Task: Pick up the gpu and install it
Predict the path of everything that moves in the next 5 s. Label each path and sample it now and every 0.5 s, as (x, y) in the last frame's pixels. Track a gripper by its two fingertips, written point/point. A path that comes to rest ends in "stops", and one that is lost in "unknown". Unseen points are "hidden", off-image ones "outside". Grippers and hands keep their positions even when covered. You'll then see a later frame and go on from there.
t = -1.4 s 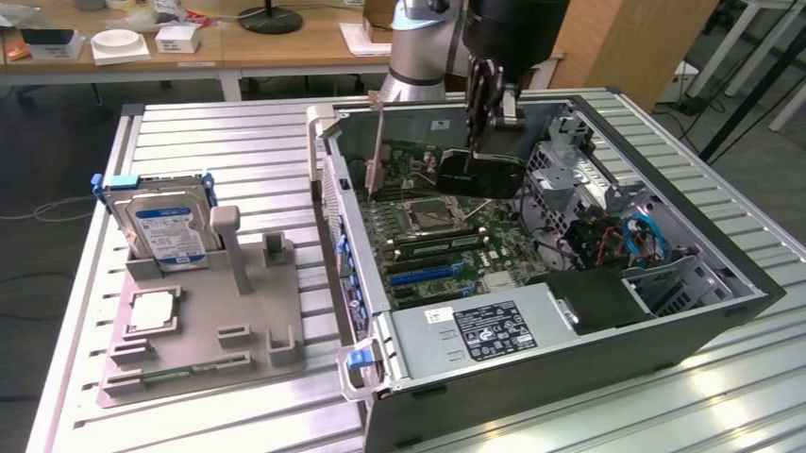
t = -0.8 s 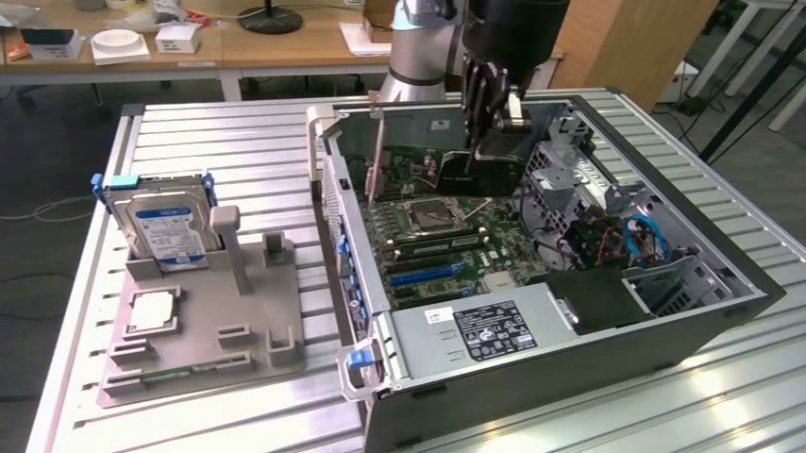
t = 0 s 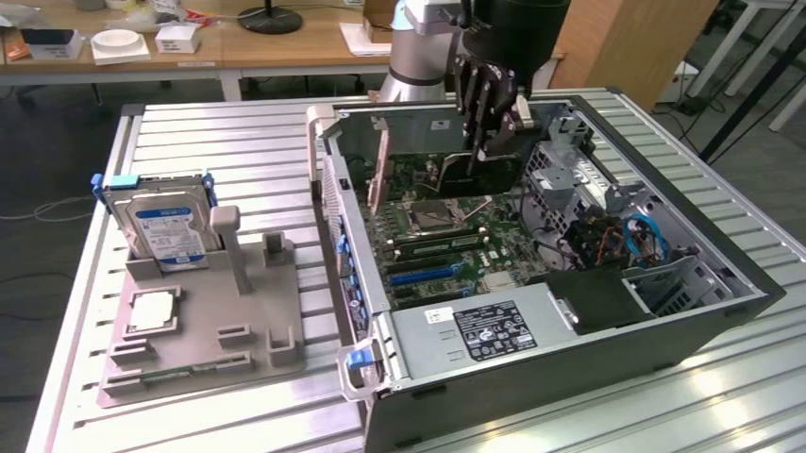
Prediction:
graphics card with black heatsink: (450, 174) (450, 176) (451, 179) (452, 181) (452, 187) (451, 194) (449, 200) (447, 207) (445, 214) (444, 220) (442, 226)
gripper: (469, 164)/(476, 174) (472, 164)/(478, 174) (476, 165)/(482, 175) (475, 168)/(481, 177) (473, 174)/(479, 183) (471, 180)/(477, 190) (470, 186)/(475, 196) (468, 193)/(474, 203) (467, 199)/(472, 208) (465, 205)/(471, 215) (462, 211)/(467, 221)

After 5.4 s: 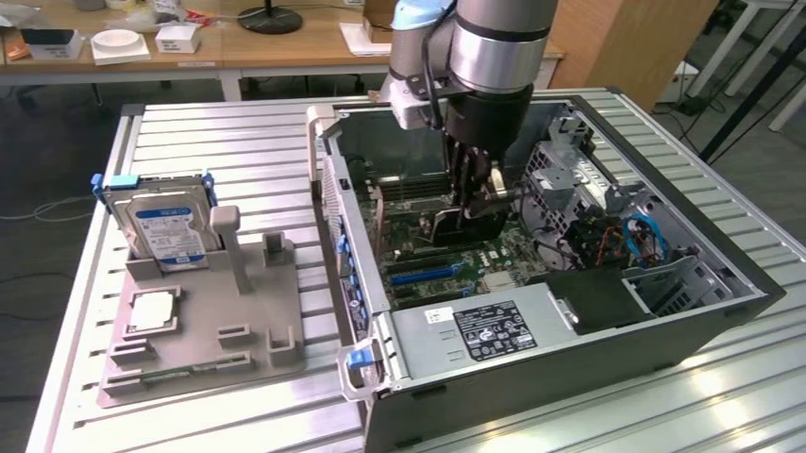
graphics card with black heatsink: (441, 230) (440, 234) (439, 236) (438, 237) (438, 238) (437, 241) (435, 245) (434, 248) (432, 250) stops
gripper: (460, 216)/(465, 226) (458, 221)/(463, 231) (457, 222)/(463, 232) (457, 222)/(462, 232) (457, 223)/(462, 232) (457, 225)/(462, 235) (456, 229)/(461, 239) (452, 233)/(457, 243) (451, 236)/(455, 246) stops

